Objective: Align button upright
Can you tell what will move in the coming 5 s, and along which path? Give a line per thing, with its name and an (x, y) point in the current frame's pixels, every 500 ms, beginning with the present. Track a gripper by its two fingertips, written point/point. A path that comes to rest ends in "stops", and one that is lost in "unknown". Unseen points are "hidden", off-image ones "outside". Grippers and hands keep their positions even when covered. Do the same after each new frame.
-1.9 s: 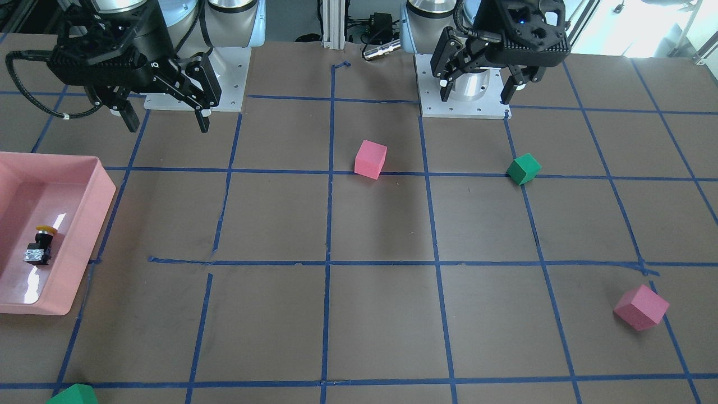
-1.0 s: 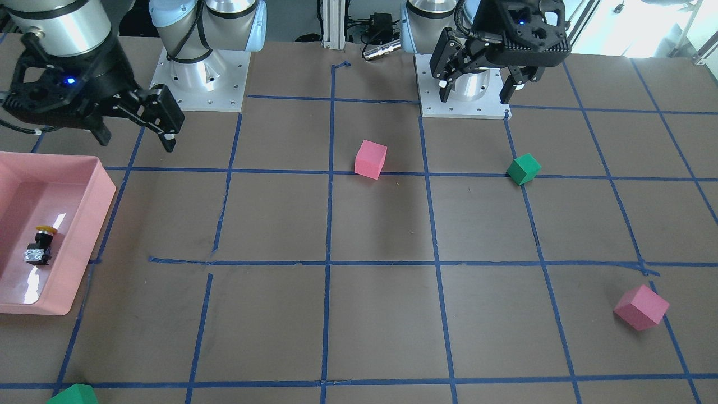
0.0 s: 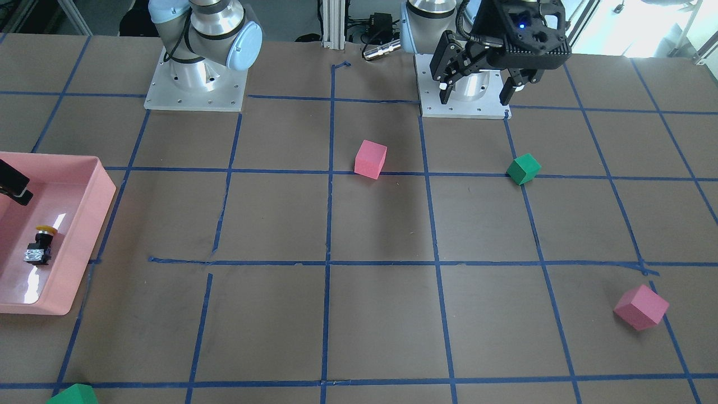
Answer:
robot's right gripper: (30, 199)/outside (8, 209)/outside outside (7, 233)/outside (18, 236)/outside (19, 246)/outside (26, 255)/outside (31, 254)/outside (39, 253)/outside (51, 248)/(9, 244) (51, 250)/(9, 246)

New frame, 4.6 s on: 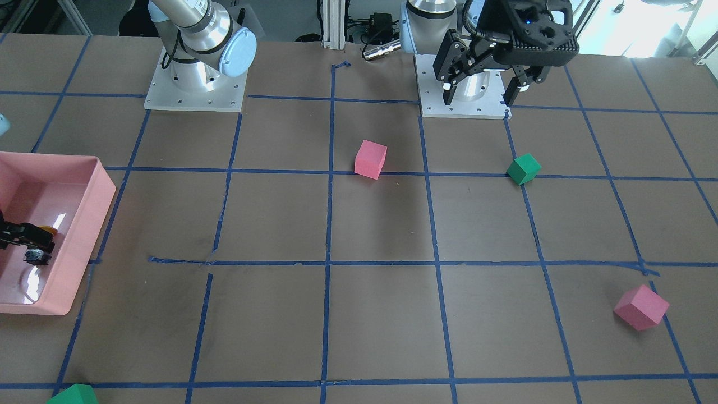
yellow-capped black push button: (40, 246) (40, 246) (40, 246) (40, 246) (40, 246) (40, 246) (38, 246) (31, 245) (23, 245) (24, 245) (57, 246)
robot's right gripper: (51, 248)/(9, 244) (51, 251)/(10, 247) (52, 253)/(10, 249) (56, 253)/(15, 249) (53, 251)/(12, 247) (50, 253)/(9, 249) (51, 253)/(9, 249) (49, 252)/(18, 249) (41, 253)/(23, 251) (9, 250)/outside (65, 253)/(39, 254)

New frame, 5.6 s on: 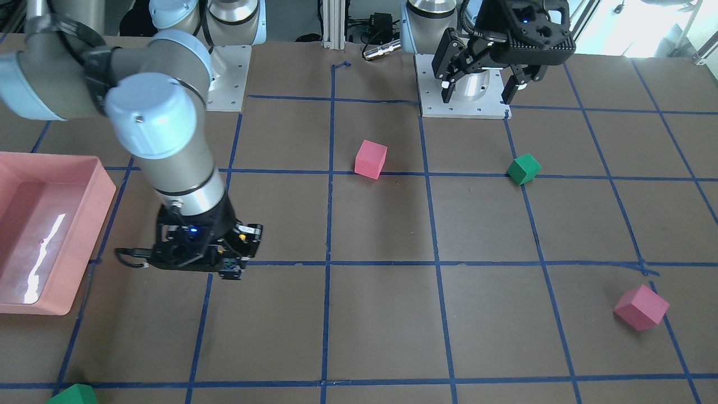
yellow-capped black push button: (236, 255) (304, 260) hidden hidden hidden (334, 266) stops
robot's left gripper: (502, 100)/(446, 100) (502, 100)/(447, 100) (502, 100)/(447, 100) (502, 100)/(446, 100) (502, 100)/(446, 100) (501, 101)/(446, 101) (501, 103)/(445, 104) (491, 116)/(439, 119) (441, 163)/(393, 167) (399, 197)/(355, 201) (374, 223)/(333, 225)
robot's right gripper: (256, 262)/(235, 261) (332, 263)/(312, 263) (349, 272)/(331, 275) (347, 273)/(330, 276) (345, 267)/(326, 270) (356, 255)/(314, 264) (290, 218)/(238, 227) (229, 175)/(169, 183) (223, 168)/(163, 176) stops

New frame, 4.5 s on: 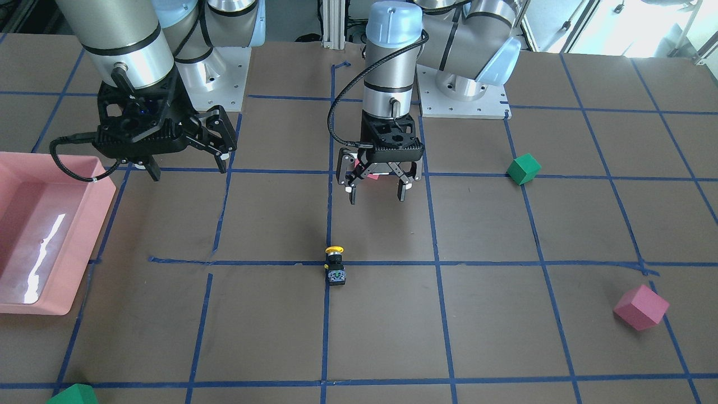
yellow-capped black push button: (334, 266) (334, 266) (334, 266) (334, 266) (335, 265) (342, 263) (348, 260) (357, 245) (353, 241) (343, 249) (332, 256)
robot's left gripper: (399, 198)/(355, 201) (373, 224)/(333, 225) (359, 252)/(323, 254) (359, 258)/(325, 259) (356, 259)/(329, 260) (350, 260)/(334, 260) (358, 256)/(342, 257) (369, 234)/(353, 238) (357, 214)/(344, 223) (332, 227)/(325, 242) (330, 244)/(325, 260)

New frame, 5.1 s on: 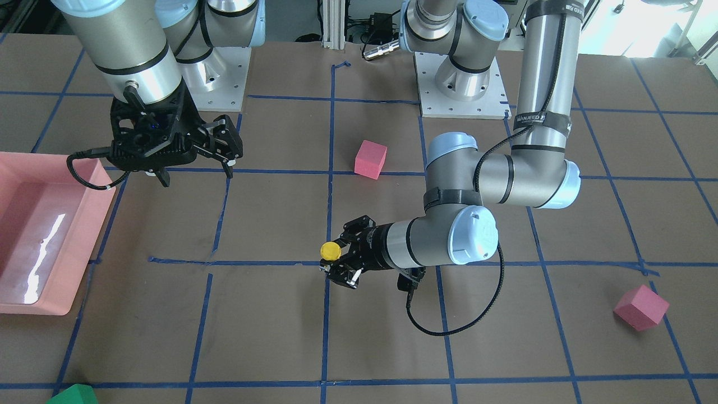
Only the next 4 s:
robot's left gripper: (331, 245)/(325, 260) (331, 248)/(326, 263) (334, 238)/(323, 271) (340, 229)/(322, 269) (365, 183)/(334, 208) (433, 123)/(384, 129) (490, 124)/(432, 123) (513, 140)/(457, 138) (510, 143)/(455, 141)

